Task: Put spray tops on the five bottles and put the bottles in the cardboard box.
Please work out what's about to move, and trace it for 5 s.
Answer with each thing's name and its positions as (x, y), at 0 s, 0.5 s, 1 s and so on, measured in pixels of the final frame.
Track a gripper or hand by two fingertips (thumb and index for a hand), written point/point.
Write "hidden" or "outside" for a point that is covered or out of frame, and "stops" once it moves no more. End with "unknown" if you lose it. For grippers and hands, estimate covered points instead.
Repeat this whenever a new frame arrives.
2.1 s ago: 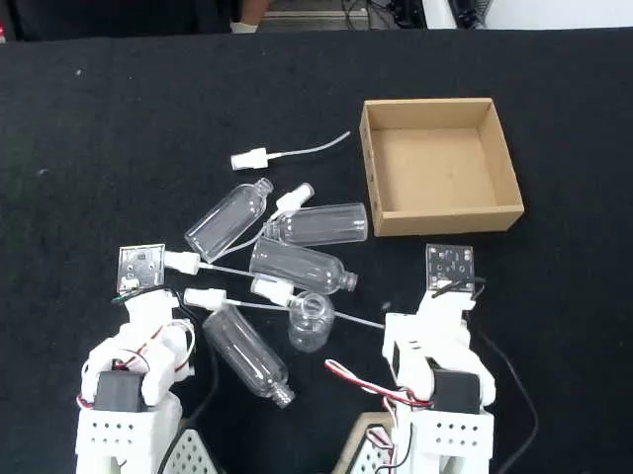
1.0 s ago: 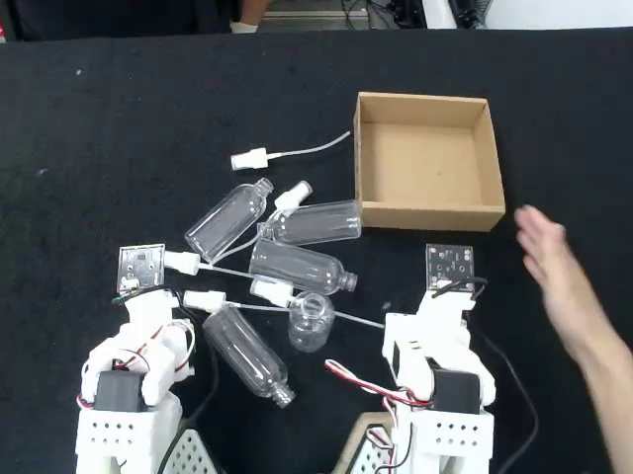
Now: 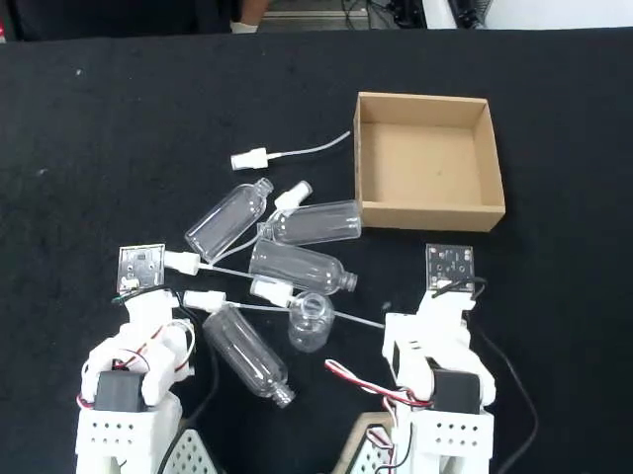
right gripper: (431, 302)/(443, 303) (436, 287)/(449, 288) (452, 227)/(479, 224) (420, 242)/(480, 219) (316, 311)/(390, 254) (291, 341)/(355, 262) (292, 324)/(359, 253) (291, 318)/(358, 258) (288, 318)/(341, 276) (291, 318)/(327, 294) (361, 303)/(398, 289)

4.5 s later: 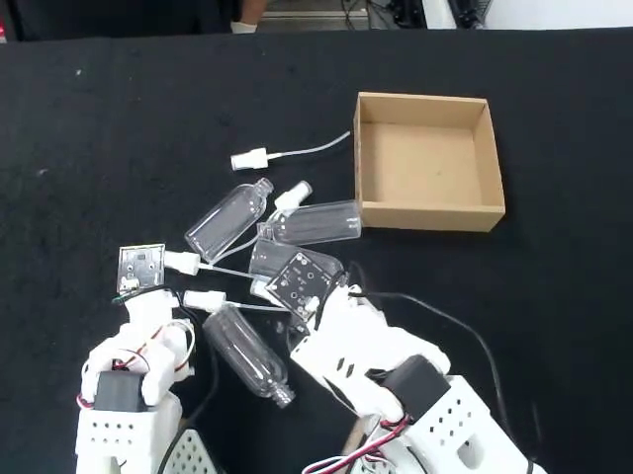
clear plastic bottle: (311, 322) hidden hidden hidden (452, 258) (401, 240) (393, 248) (377, 257) stops
clear plastic bottle: (228, 220) (228, 220) (228, 220) (228, 220) (228, 220) (228, 220) (228, 220) (229, 219) (233, 216) (238, 213) (239, 210)
left gripper: (156, 308)/(168, 310) (156, 308)/(168, 310) (156, 308)/(168, 310) (156, 308)/(168, 310) (154, 306)/(167, 308) (139, 291)/(158, 289) (116, 262)/(154, 245) (141, 268)/(177, 242) (154, 265)/(189, 237) (165, 265)/(192, 240) (166, 270)/(182, 251)
right gripper: (291, 318)/(327, 294) (361, 303)/(398, 289) (431, 288)/(468, 284) (476, 272)/(516, 274) (419, 251)/(472, 243) (369, 243)/(421, 226) (362, 249)/(413, 230) (346, 265)/(395, 241) stops

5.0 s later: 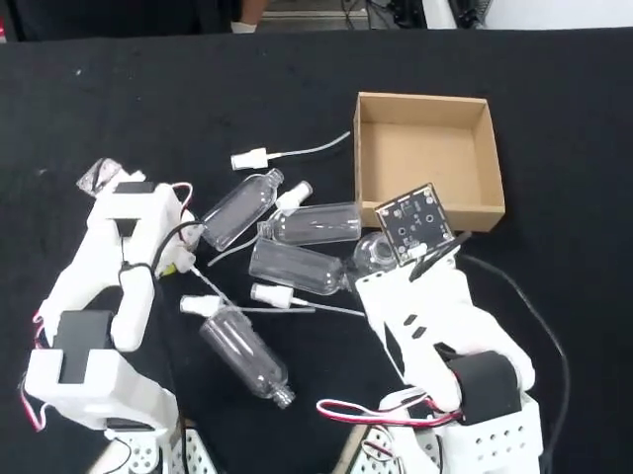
clear plastic bottle: (376, 259) (347, 247) (318, 235) (318, 240) (318, 240) (318, 240) (318, 240) (318, 240) (318, 240) (318, 240) (357, 224)
white spray top: (189, 267) (193, 177) (198, 87) (268, 112) (292, 136) (304, 143) (316, 151) (317, 172) (315, 196) (313, 220) (359, 201)
clear plastic bottle: (246, 355) (241, 361) (235, 366) stops
left gripper: (166, 270)/(182, 251) (175, 164)/(201, 153) (184, 59)/(220, 55) (252, 85)/(294, 89) (273, 114)/(318, 120) (288, 122)/(330, 130) (303, 131)/(342, 139) (302, 145)/(344, 157) (298, 161)/(344, 177) (294, 177)/(344, 197) (234, 151)/(288, 166)
right gripper: (345, 267)/(395, 243) (316, 251)/(365, 228) (287, 236)/(335, 212) (288, 244)/(335, 219) (288, 244)/(335, 219) (288, 244)/(336, 219) (289, 244)/(336, 219) (289, 244)/(336, 220) (288, 245)/(336, 220) (288, 245)/(335, 220) (326, 224)/(377, 205)

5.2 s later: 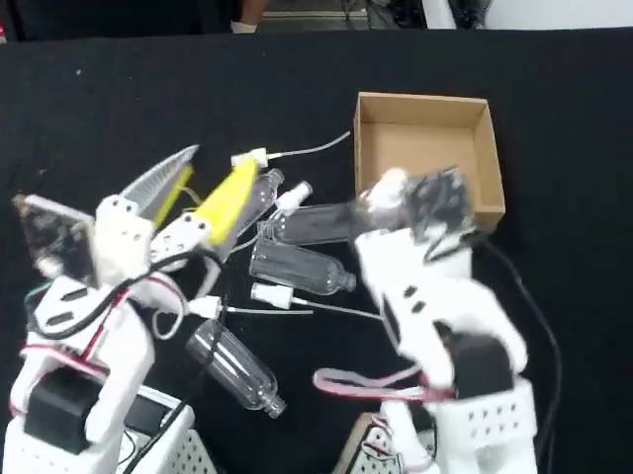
clear plastic bottle: (384, 213) (413, 136) (406, 127) (399, 118) (389, 116) (385, 116) hidden hidden hidden hidden (385, 117)
white spray top: (390, 189) (422, 97) (416, 88) (409, 79) (397, 79) (392, 81) hidden hidden hidden hidden hidden
left gripper: (198, 145)/(253, 157) (169, 191)/(213, 187) (170, 196)/(213, 192) (172, 202)/(213, 197) (172, 203)/(213, 199) (172, 203)/(213, 199) (172, 203)/(213, 199) (172, 203)/(213, 199) (171, 203)/(212, 198) (169, 203)/(210, 198) (142, 207)/(180, 195)
right gripper: (352, 209)/(405, 196) (386, 133)/(436, 124) (381, 119)/(428, 114) (377, 105)/(420, 104) (366, 104)/(408, 101) (361, 105)/(412, 100) (359, 111)/(413, 104) (358, 117)/(412, 109) (360, 128)/(415, 121) (364, 144)/(418, 138) (330, 198)/(376, 178)
human hand: outside outside outside (440, 472)/(404, 471) (420, 472)/(383, 471) (398, 471)/(367, 454) (382, 472)/(343, 458) (400, 472)/(362, 468) outside outside outside

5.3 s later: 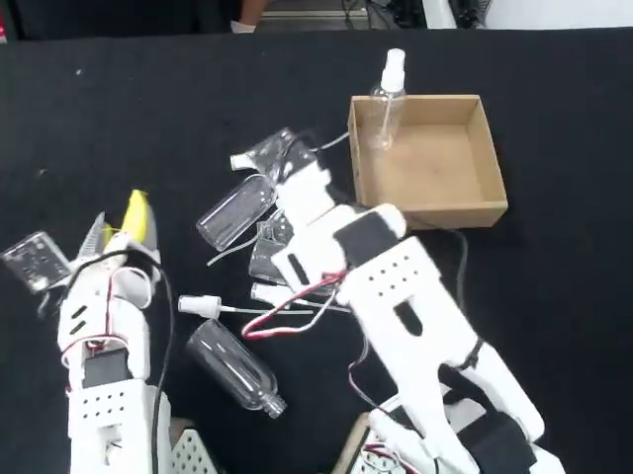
clear plastic bottle: (300, 269) (300, 269) (300, 269) (300, 269) (303, 269) (315, 271) hidden hidden (483, 293) (487, 300) (491, 306)
white spray top: (294, 300) (294, 300) (289, 313) (286, 321) stops
right gripper: (277, 265)/(309, 223) (275, 290)/(301, 243) (278, 290)/(299, 247) (280, 290)/(299, 249) (284, 289)/(301, 249) (328, 282)/(345, 243) (474, 273)/(487, 235) (538, 294)/(559, 262) (512, 284)/(542, 237) (512, 301)/(516, 259) (512, 319)/(490, 280)

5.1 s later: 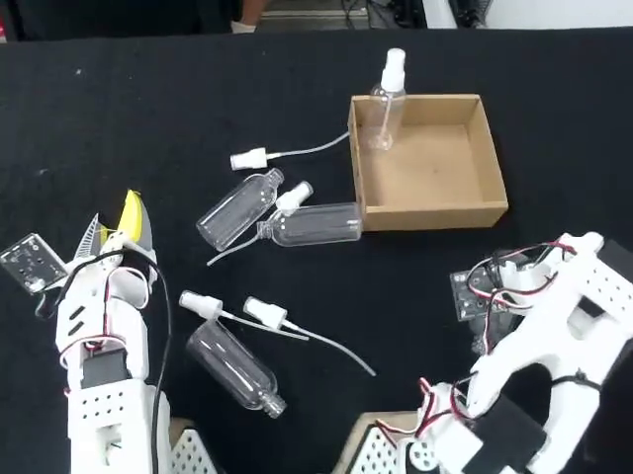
clear plastic bottle: (492, 307) (490, 308) (485, 306) (486, 310) (505, 314) (535, 316) (562, 314) (571, 294) (572, 270) (539, 229) (529, 239)
left gripper: (98, 212)/(131, 190) (99, 212)/(132, 190) (99, 212)/(132, 190) (99, 212)/(132, 190) (104, 211)/(138, 190) (113, 209)/(148, 190) (121, 207)/(156, 190) (121, 207)/(156, 190) (130, 211)/(167, 196) (179, 232)/(220, 226) (190, 257)/(225, 241)
right gripper: (512, 322)/(485, 284) (508, 320)/(472, 290) (498, 326)/(473, 290) (492, 330)/(481, 290) (502, 329)/(508, 294) (523, 325)/(547, 300) (542, 317)/(581, 302) (551, 299)/(591, 287) (551, 279)/(593, 270) (518, 251)/(564, 249) (508, 260)/(554, 258)

